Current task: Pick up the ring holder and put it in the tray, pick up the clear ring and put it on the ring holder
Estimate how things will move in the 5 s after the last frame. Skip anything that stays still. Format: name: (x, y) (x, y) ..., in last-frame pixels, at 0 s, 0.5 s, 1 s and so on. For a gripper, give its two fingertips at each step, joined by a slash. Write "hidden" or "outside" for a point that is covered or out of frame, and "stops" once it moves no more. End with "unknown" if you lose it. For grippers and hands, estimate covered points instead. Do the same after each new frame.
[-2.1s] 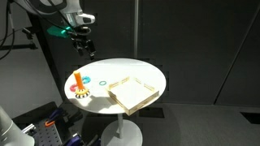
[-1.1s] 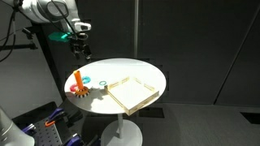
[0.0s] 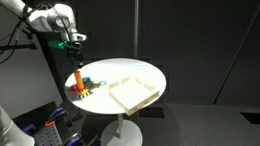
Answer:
orange ring holder: (81, 87) (81, 87) (81, 87) (82, 86) (90, 78) (103, 74) (113, 78) (118, 81) (119, 83) (117, 84) (115, 83)
gripper: (81, 68)/(73, 66) (79, 71)/(72, 68) (80, 74)/(73, 71) (79, 75)/(76, 74) (85, 67)/(82, 65) (98, 62)/(95, 61) (110, 65)/(107, 64) (117, 67)/(114, 66) (117, 71)/(114, 70) (114, 71)/(111, 70) (112, 71)/(108, 69)

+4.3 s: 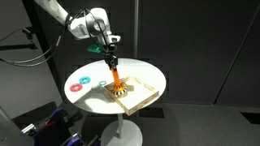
orange ring holder: (118, 84) (116, 83) (114, 83) (114, 84) (115, 85) (117, 86) (118, 88) stops
gripper: (116, 71)/(112, 70) (113, 71)/(110, 70) (110, 71)/(106, 70) (108, 72)/(105, 70) (111, 73)/(108, 71) (113, 77)/(110, 75) (115, 77)/(111, 75) (117, 74)/(110, 70) (110, 70)/(104, 67) (101, 71)/(94, 68) (100, 72)/(93, 69)

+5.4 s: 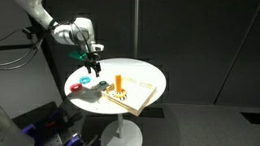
clear ring: (95, 88) (95, 88) (95, 88) (95, 88) (95, 88) (95, 88) (96, 87) (101, 81) (106, 74) (112, 71) (116, 69)
gripper: (98, 77)/(91, 74) (96, 81)/(90, 78) (94, 86)/(88, 82) (96, 89)/(90, 85) (97, 88)/(91, 85) (98, 88)/(92, 85) (100, 88)/(94, 85) (102, 83)/(97, 80) (109, 76)/(104, 73) (117, 71)/(111, 69) (120, 70)/(114, 67)

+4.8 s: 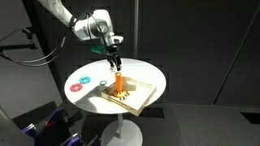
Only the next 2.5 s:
clear ring: (115, 69) (116, 70) (117, 71) (116, 74) (114, 79) (118, 88)
gripper: (119, 70)/(114, 68) (121, 70)/(115, 67) (120, 74)/(115, 70) (120, 75)/(114, 72) (117, 80)/(112, 76) (115, 81)/(110, 77)

